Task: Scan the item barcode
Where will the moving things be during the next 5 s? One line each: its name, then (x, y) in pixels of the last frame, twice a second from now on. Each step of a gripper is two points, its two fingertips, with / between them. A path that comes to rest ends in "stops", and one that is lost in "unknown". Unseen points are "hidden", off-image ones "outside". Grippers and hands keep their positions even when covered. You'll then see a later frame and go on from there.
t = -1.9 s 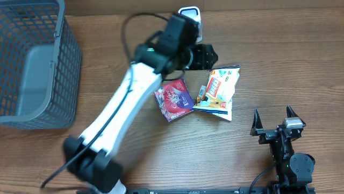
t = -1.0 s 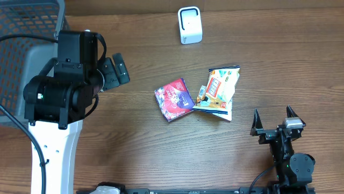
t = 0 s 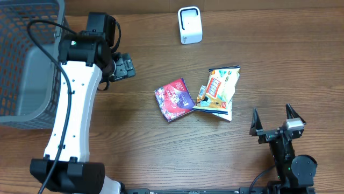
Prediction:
red and purple package: (174, 100) (174, 100) (174, 100) (174, 100) (174, 100) (174, 100) (174, 100) (177, 98) (187, 89) (200, 91) (196, 93)
yellow snack bag: (218, 90) (218, 90) (218, 90) (218, 90) (218, 90) (218, 91) (217, 95) (217, 95) stops
robot's right gripper: (253, 110)/(284, 105) (238, 127)/(266, 105) (238, 99)/(262, 84) (212, 84)/(220, 83) (176, 81)/(197, 74) (170, 92)/(188, 88) (177, 99)/(187, 97) (183, 97)/(183, 97) (194, 84)/(194, 84) (209, 88)/(221, 87) (200, 89)/(227, 87)

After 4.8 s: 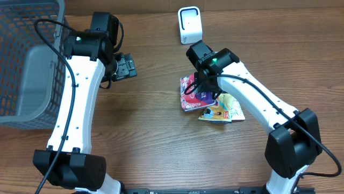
red and purple package: (198, 92) (193, 95) (191, 96) (191, 96) (191, 97) (197, 95) (223, 98) (232, 99) (225, 100) (207, 106) (192, 109)
yellow snack bag: (219, 97) (219, 97) (219, 97) (219, 97) (219, 97) (220, 97) (219, 97) (216, 101) (209, 106) (196, 114) (187, 120)
small orange packet: hidden hidden hidden hidden hidden hidden (204, 98) (199, 99) (192, 102) (179, 101) (167, 103)
robot's right gripper: (204, 89)/(227, 88) (196, 91)/(223, 89) (189, 88)/(215, 86) (189, 75)/(214, 74) (188, 81)/(211, 81) (200, 83)/(202, 83) (225, 81)/(228, 80) (243, 78)/(246, 78) (233, 83)/(239, 83) (201, 89)/(212, 87) (175, 93)/(189, 91)

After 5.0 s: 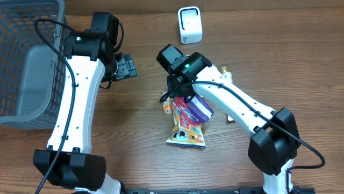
red and purple package: (192, 109) (203, 103) (209, 99) (209, 99) (209, 98) (208, 96) stops
robot's right gripper: (175, 93)/(189, 91) (189, 91)/(215, 85) (196, 88)/(222, 82) (186, 105)/(209, 99) (190, 105)/(203, 101) (199, 101)/(199, 101) (195, 83)/(195, 83) (196, 78)/(210, 77) (187, 102)/(203, 97) (192, 105)/(208, 100) (191, 110)/(203, 107)

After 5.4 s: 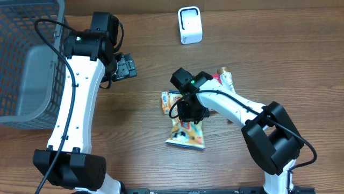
red and purple package: (207, 94) (208, 95) (208, 95) (208, 96) (207, 97) (207, 98) (207, 97) (208, 97) (192, 92) (168, 82) (167, 82)
yellow snack bag: (186, 120) (166, 116) (165, 115) (161, 113) (152, 110) stops
small orange packet: (166, 103) (156, 99) (155, 99) (150, 97) (141, 93) (141, 93) (141, 93) (141, 93) (140, 94) stops
robot's right gripper: (187, 123)/(191, 122) (167, 115)/(171, 115) (178, 117)/(182, 117) (174, 107)/(176, 107) (163, 105)/(167, 105) (181, 93)/(193, 89) (187, 100)/(200, 95) (199, 98)/(199, 98) (188, 77)/(188, 77) (195, 76)/(195, 76) (167, 95)/(181, 87)

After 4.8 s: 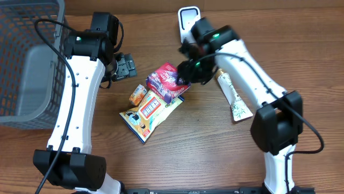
red and purple package: (168, 82) (167, 82) (167, 82) (168, 81) (171, 77) (175, 74) (183, 83) (190, 88) (198, 85) (202, 85) (202, 85)
robot's right gripper: (177, 86)/(190, 83) (161, 96)/(175, 85) (164, 103)/(177, 92) (165, 95)/(176, 87) (172, 90)/(172, 90) (176, 78)/(176, 78) (188, 80)/(188, 80) (214, 82)/(215, 82) (225, 73)/(234, 76) (218, 85)/(227, 87) (228, 86)/(239, 87)

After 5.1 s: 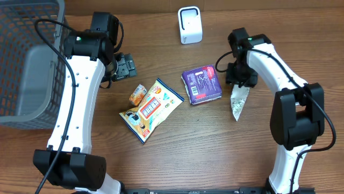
white tube with gold cap: (240, 94) (240, 94) (238, 94) (232, 94) (229, 93) (229, 93) (229, 91) (225, 74) (215, 45) (196, 14) (187, 8)
robot's right gripper: (233, 85)/(246, 86) (238, 84)/(259, 86) (230, 89)/(253, 93) (213, 88)/(235, 92) (221, 88)/(240, 91) (228, 92)/(234, 93) (230, 90)/(231, 90) (228, 73)/(228, 73) (218, 38)/(219, 38) (195, 8)/(195, 8) (191, 17)/(192, 17)

